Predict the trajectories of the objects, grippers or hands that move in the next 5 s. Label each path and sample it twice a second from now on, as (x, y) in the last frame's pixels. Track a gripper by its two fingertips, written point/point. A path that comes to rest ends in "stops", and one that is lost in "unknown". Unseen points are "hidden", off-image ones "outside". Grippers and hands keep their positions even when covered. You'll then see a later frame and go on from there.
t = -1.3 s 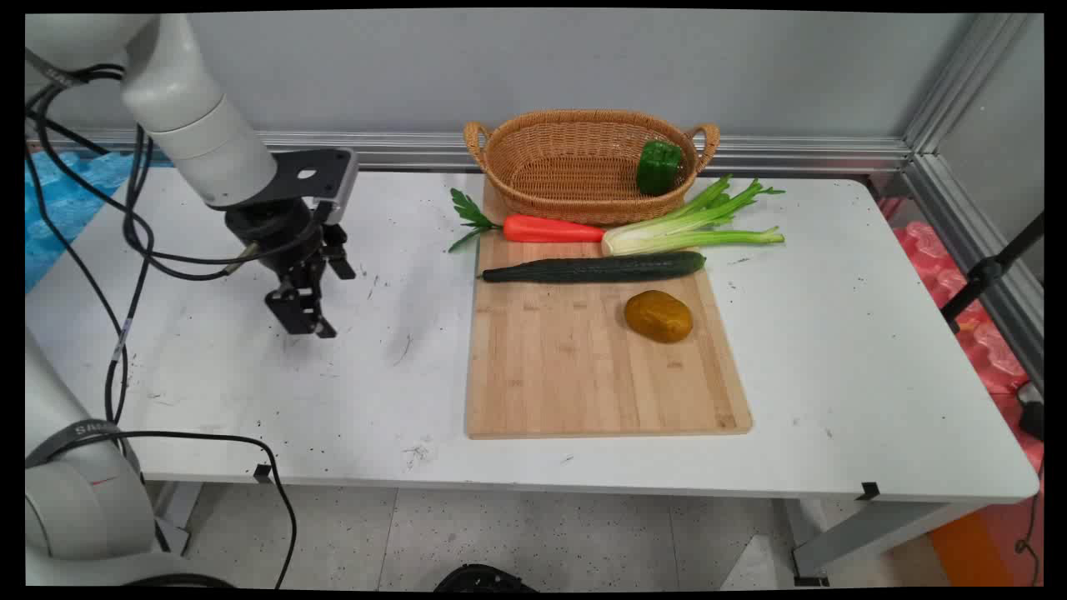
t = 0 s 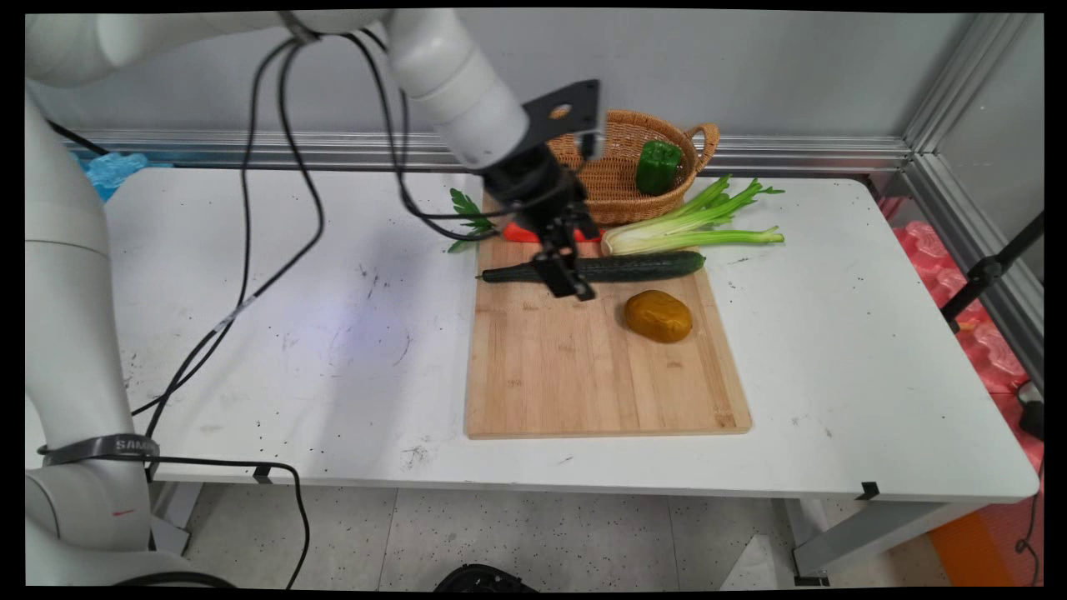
brown potato: (659, 317) (659, 317) (659, 317) (659, 317) (659, 318) (675, 289) (669, 251) (635, 214) (592, 175) (585, 139) (584, 129)
black robot gripper: (589, 297)/(594, 235) (637, 307)/(642, 249) (652, 326)/(657, 269) (656, 334)/(660, 280) (658, 340)/(661, 291) (677, 313)/(675, 266) (670, 275)/(667, 230) (634, 236)/(634, 194) (594, 196)/(594, 157) (590, 159)/(589, 122) (589, 149)/(589, 114)

